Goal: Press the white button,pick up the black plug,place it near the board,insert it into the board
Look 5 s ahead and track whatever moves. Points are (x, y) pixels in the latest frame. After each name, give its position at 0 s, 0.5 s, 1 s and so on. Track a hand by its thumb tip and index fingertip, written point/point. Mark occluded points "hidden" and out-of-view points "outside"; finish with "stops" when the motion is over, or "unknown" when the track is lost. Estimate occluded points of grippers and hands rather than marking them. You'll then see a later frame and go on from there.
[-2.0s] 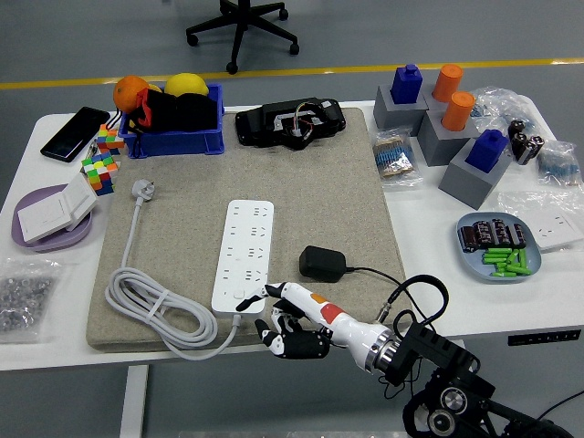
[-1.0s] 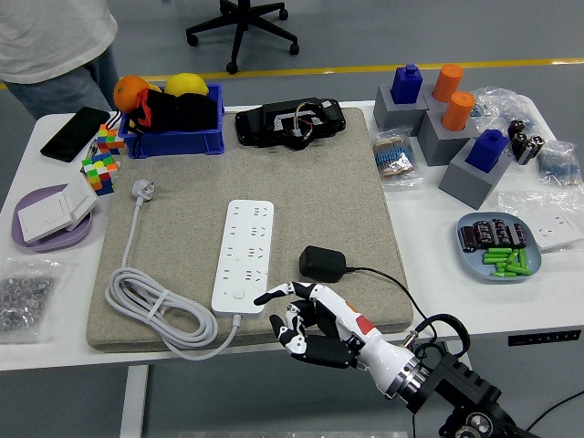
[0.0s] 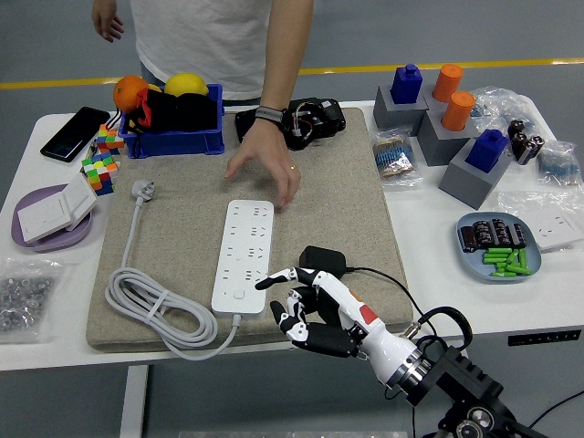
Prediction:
white and black robot hand: (274, 303)/(255, 287) (285, 291)/(268, 275) (269, 270)/(251, 255) (251, 269)/(237, 253) (252, 283)/(230, 275) (267, 292)/(246, 284) (264, 300)/(242, 293) (264, 297)/(242, 295) (264, 299)/(241, 295) (261, 304)/(238, 296) (262, 261)/(238, 253)
human hand on the right: (227, 176)/(281, 203) (223, 208)/(277, 226) (221, 208)/(276, 225) (223, 214)/(276, 226) stops
human hand on the left: (121, 23)/(122, 33) (162, 18)/(158, 25) outside outside outside outside outside outside outside outside outside

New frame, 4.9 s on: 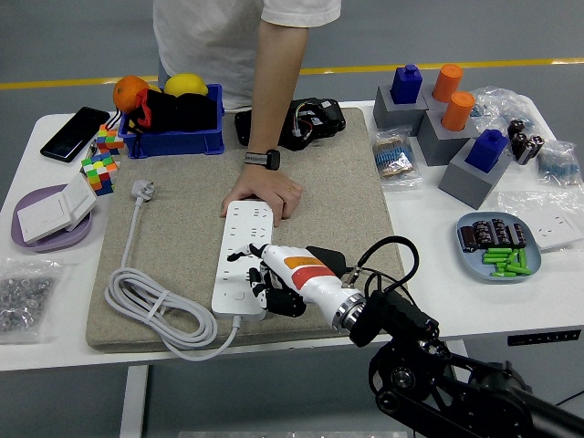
black power adapter plug: (322, 264) (322, 264) (322, 264) (322, 264) (322, 264) (322, 264) (321, 266) (319, 269) (297, 254) (267, 250) (259, 262)
white and black robot hand: (253, 269)/(228, 259) (297, 228)/(276, 228) (302, 270)/(304, 228) (307, 271)/(322, 251) (308, 273)/(324, 252) (312, 274)/(325, 254) (310, 276)/(324, 255) (307, 279)/(319, 258) (288, 267)/(297, 241) (260, 264)/(265, 236) (252, 276)/(256, 245)
human hand on the left: outside outside outside outside outside outside outside outside outside (44, 99)/(47, 104) (28, 115)/(39, 121)

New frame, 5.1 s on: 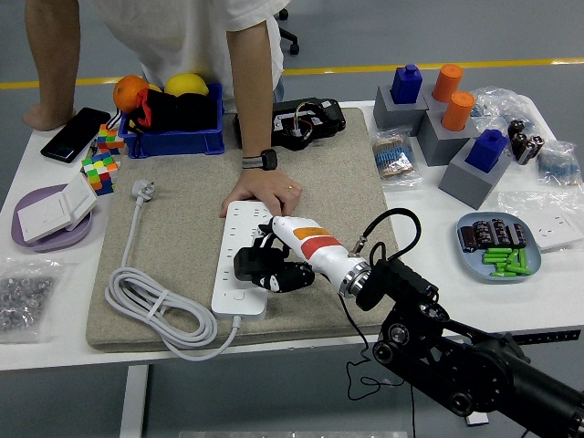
white and black robot hand: (252, 278)/(255, 247) (257, 279)/(260, 251) (257, 284)/(257, 256) (256, 283)/(253, 256) (256, 284)/(256, 256) (253, 285)/(250, 257) (255, 283)/(253, 254) (260, 285)/(258, 255) (257, 282)/(256, 254) (250, 284)/(247, 256) (262, 280)/(259, 253)

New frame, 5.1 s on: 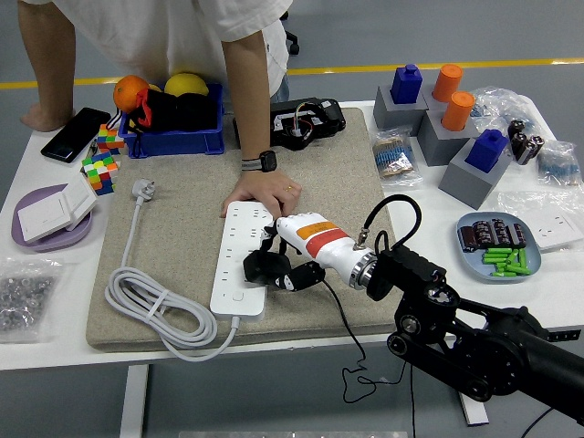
white and black robot hand: (266, 279)/(262, 252) (260, 281)/(256, 254) (257, 281)/(254, 255) (262, 277)/(259, 250) (265, 277)/(262, 250) (263, 279)/(260, 255) (264, 276)/(258, 256) (267, 272)/(259, 252) (266, 276)/(261, 252) (261, 293)/(257, 259) (257, 309)/(251, 262)
human hand on the left: (21, 119)/(34, 125) (21, 119)/(34, 125) (21, 119)/(34, 125) (21, 119)/(34, 125) (21, 119)/(34, 125) (21, 119)/(34, 125) (21, 119)/(34, 125) (17, 130)/(25, 137) (6, 151)/(6, 159) (5, 153)/(1, 154) (8, 147)/(3, 142)

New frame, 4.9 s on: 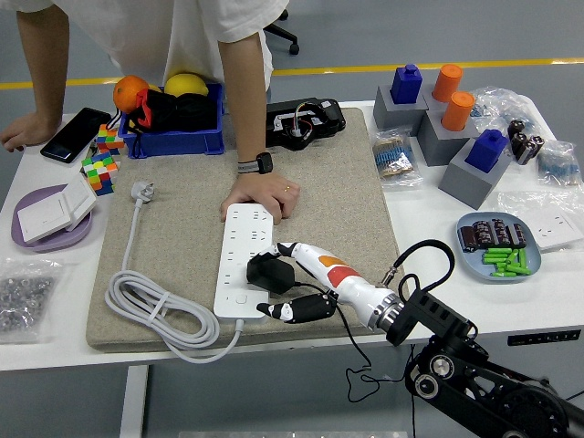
black power adapter plug: (271, 274) (270, 274) (262, 272) stops
white and black robot hand: (258, 307)/(252, 261) (254, 318)/(246, 268) (242, 321)/(233, 274) (233, 321)/(223, 278) (232, 319)/(223, 280) (222, 326)/(212, 288) (219, 296)/(208, 255) (292, 245)/(290, 209) (352, 254)/(353, 220) (371, 240)/(385, 187) (377, 233)/(386, 190)
human hand on the right: (222, 220)/(276, 224) (222, 220)/(276, 224) (221, 221)/(276, 224) (222, 221)/(276, 224) (222, 221)/(276, 224) (222, 221)/(276, 224) (222, 221)/(276, 224) (222, 220)/(276, 224) (224, 161)/(274, 155) outside outside
human hand on the left: (8, 147)/(3, 141) (8, 148)/(3, 142) (8, 149)/(3, 143) (8, 149)/(3, 143) (8, 149)/(3, 143) (8, 149)/(3, 143) (8, 149)/(3, 143) (8, 150)/(3, 143) outside (27, 20)/(22, 33) outside

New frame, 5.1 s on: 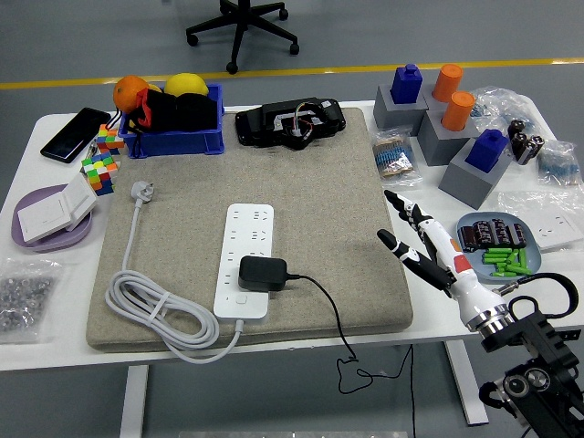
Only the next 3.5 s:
white and black robot hand: (379, 233)/(385, 193) (379, 228)/(387, 188) (374, 244)/(389, 204) (369, 255)/(385, 216) (376, 255)/(395, 219) (384, 250)/(404, 212) (408, 235)/(430, 203) (410, 238)/(433, 206)

